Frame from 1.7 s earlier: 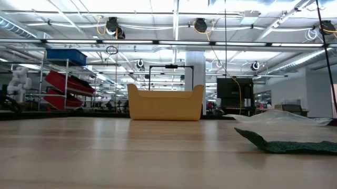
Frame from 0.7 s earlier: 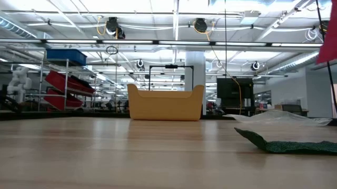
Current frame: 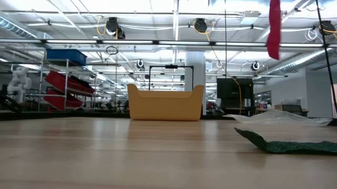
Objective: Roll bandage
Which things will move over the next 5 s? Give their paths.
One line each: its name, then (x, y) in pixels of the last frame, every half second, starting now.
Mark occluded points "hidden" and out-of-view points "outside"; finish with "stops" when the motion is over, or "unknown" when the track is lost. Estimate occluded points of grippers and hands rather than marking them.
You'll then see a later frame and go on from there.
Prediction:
red bandage: (274, 28) (299, 28) (290, 34) (289, 30) (287, 30) (292, 30) (281, 30) (266, 28) (264, 16) hidden hidden

